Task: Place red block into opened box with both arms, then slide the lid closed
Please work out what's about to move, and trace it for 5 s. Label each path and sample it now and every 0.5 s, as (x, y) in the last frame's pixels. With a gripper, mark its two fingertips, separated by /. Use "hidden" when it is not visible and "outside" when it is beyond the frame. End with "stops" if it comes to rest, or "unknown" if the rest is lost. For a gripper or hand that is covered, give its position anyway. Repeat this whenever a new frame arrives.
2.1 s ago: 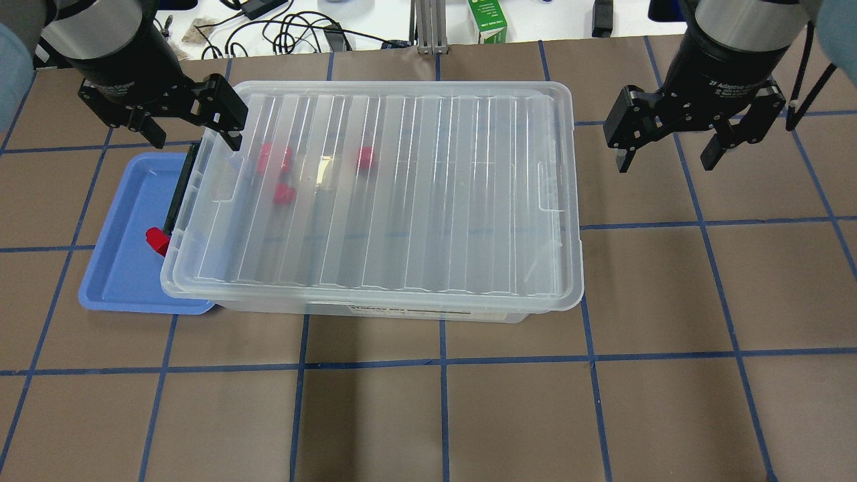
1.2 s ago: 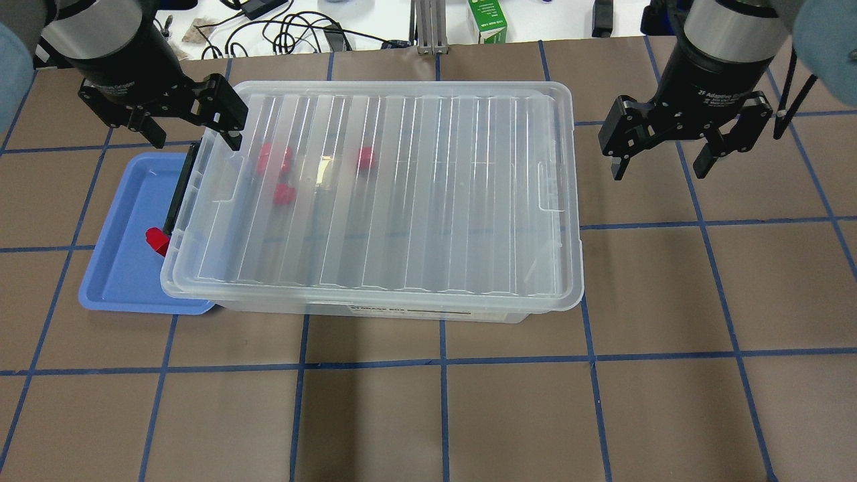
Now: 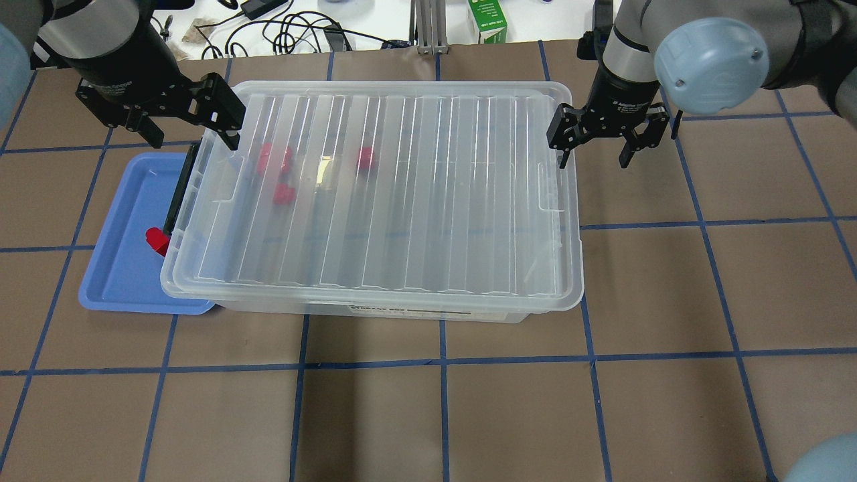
clear plastic lid: (382, 194) (382, 194) (388, 194) (404, 192) (426, 190) (446, 190) (461, 190) (477, 190) (491, 190) (503, 191) (510, 191)
robot's left gripper: (164, 142)/(234, 143) (164, 142)/(234, 143) (164, 142)/(234, 143) (164, 142)/(234, 143) (164, 142)/(234, 143) (164, 142)/(234, 143) (164, 142)/(233, 143) (164, 142)/(234, 143) (164, 142)/(233, 143) (161, 139)/(231, 140) (103, 135)/(174, 130)
robot's right gripper: (564, 164)/(620, 164) (561, 165)/(616, 165) (568, 165)/(623, 165) (581, 161)/(637, 160) (601, 156)/(657, 155) (620, 153)/(675, 151) (633, 154)/(689, 150) (650, 154)/(706, 149) (665, 154)/(721, 148) (677, 155)/(733, 148) (680, 155)/(737, 149)

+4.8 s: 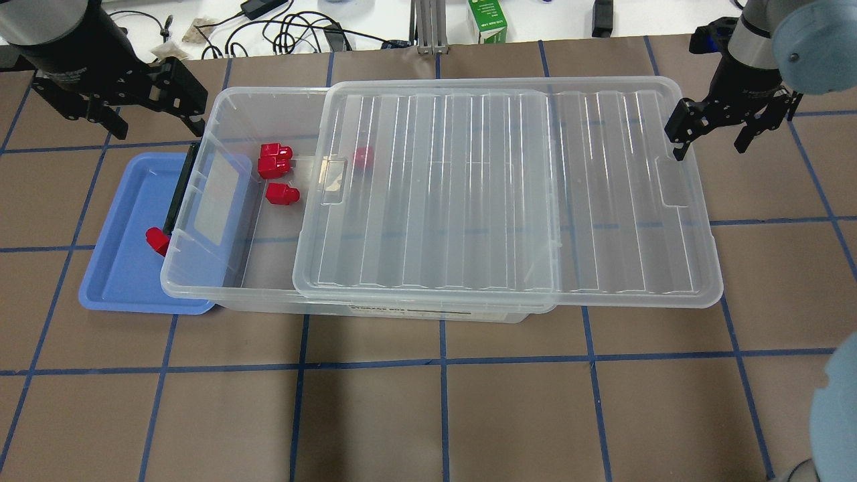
red block: (159, 241) (159, 241) (159, 241) (159, 241) (159, 241) (159, 241) (146, 231) (130, 218) (115, 189) (177, 183) (227, 199)
robot's left gripper: (129, 133)/(200, 130) (52, 145)/(121, 136) (50, 185)/(107, 171) (80, 212)/(129, 195) (114, 241)/(158, 221) (133, 244)/(172, 222) (153, 244)/(171, 234) (136, 227)/(151, 219) (102, 189)/(120, 181) (181, 174)/(201, 170) (234, 202)/(252, 199)
robot's right gripper: (679, 155)/(736, 148) (678, 151)/(735, 144) (685, 124)/(746, 118) (719, 121)/(788, 114) (747, 128)/(817, 123) (751, 136)/(820, 132) (749, 143)/(818, 141) (744, 157)/(810, 156) stops

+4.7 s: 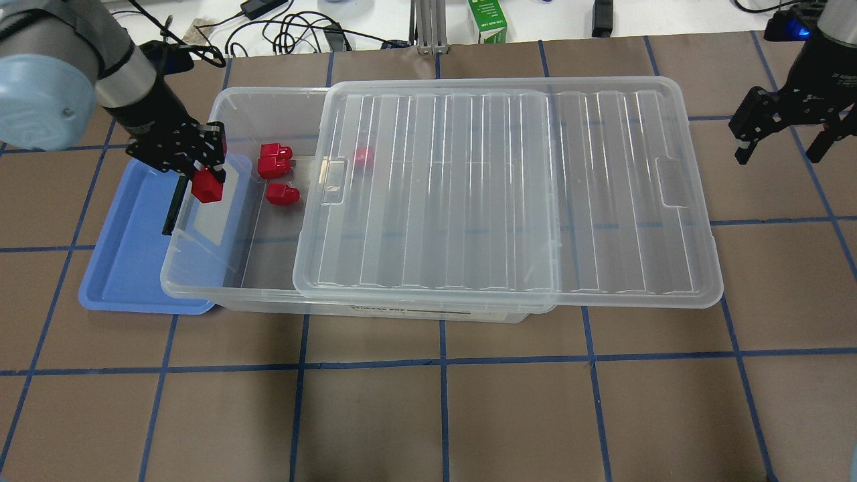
red block: (206, 185) (237, 207) (268, 229) (278, 239) (282, 247) stops
robot's left gripper: (203, 182)/(222, 179) (248, 207)/(267, 204) (268, 225)/(286, 224) (272, 235)/(290, 234) (274, 243)/(291, 242) (260, 237)/(296, 233) (230, 209)/(279, 207) (195, 157)/(257, 155) (181, 140)/(250, 141) (184, 141)/(252, 139) (171, 143)/(238, 137)
robot's right gripper: (742, 160)/(808, 159) (740, 162)/(806, 161) (737, 161)/(803, 160) (737, 161)/(802, 161) (737, 161)/(802, 161) (736, 159)/(801, 159) (730, 163)/(795, 164) (715, 173)/(777, 174) (711, 184)/(772, 185) (703, 194)/(763, 198) (693, 194)/(753, 198)

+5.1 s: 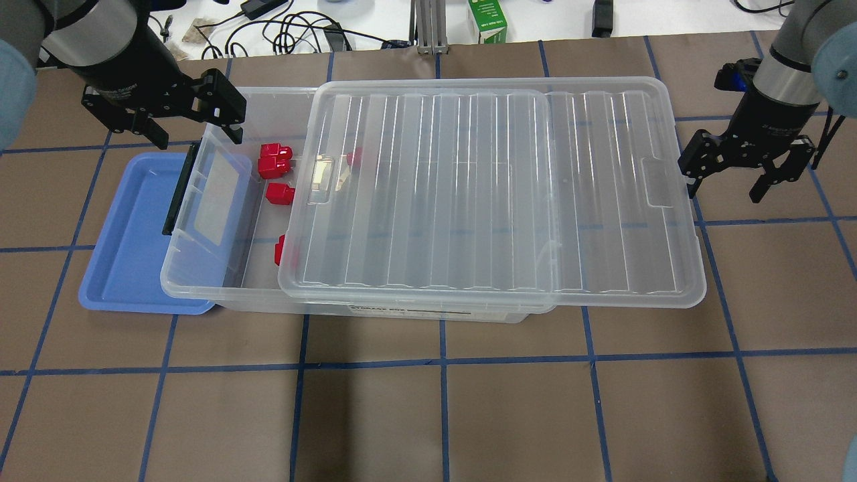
clear plastic lid: (494, 191) (466, 193) (438, 194) (409, 194) (397, 195) (392, 195) stops
robot's left gripper: (170, 143)/(238, 137) (157, 136)/(227, 132) (153, 124)/(223, 121) (153, 124)/(223, 120) (155, 128)/(225, 124) stops
robot's right gripper: (690, 194)/(750, 198) (668, 195)/(728, 197) (634, 198)/(693, 199) (604, 198)/(663, 200) (595, 200)/(654, 201) (591, 201)/(649, 202) (587, 201)/(645, 202) (598, 164)/(660, 165) (598, 142)/(666, 141) (601, 151)/(673, 150) (604, 150)/(677, 149)

